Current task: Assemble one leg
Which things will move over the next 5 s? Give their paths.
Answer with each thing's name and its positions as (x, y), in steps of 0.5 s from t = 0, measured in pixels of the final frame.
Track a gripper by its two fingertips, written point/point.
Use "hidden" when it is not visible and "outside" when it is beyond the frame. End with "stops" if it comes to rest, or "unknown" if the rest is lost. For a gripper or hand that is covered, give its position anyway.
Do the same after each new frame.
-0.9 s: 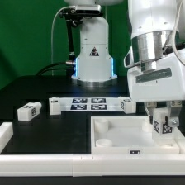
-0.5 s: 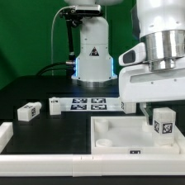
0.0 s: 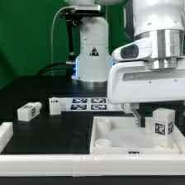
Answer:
gripper: (147, 126)/(182, 124) (143, 127)/(170, 124) (152, 126)/(168, 124) (153, 126)/(166, 125) (153, 125)/(169, 125) (160, 125)/(172, 125) (160, 124)/(174, 125) (147, 121)/(181, 120) (146, 120)/(181, 118) (149, 121)/(179, 119) (156, 121)/(170, 120)

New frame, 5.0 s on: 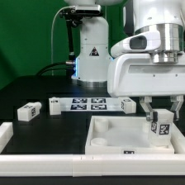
white tagged table leg: (161, 128) (162, 127) (163, 128) (163, 129) (163, 129) (163, 130) (163, 130) (163, 130) (163, 131) (166, 131) (158, 131)
white square tabletop: (129, 136) (132, 137) (133, 137) (132, 138) (132, 138) (132, 138) (132, 138) (132, 138) (132, 138) (134, 139) (130, 137)
gripper: (156, 121)/(170, 120) (156, 120)/(172, 119) (157, 121)/(172, 121) (154, 120)/(178, 121) (152, 120)/outside (151, 119)/(183, 118) (152, 120)/(172, 119) (157, 120)/(167, 120) (157, 120)/(168, 119) (159, 120)/(176, 120) (154, 120)/(171, 121)

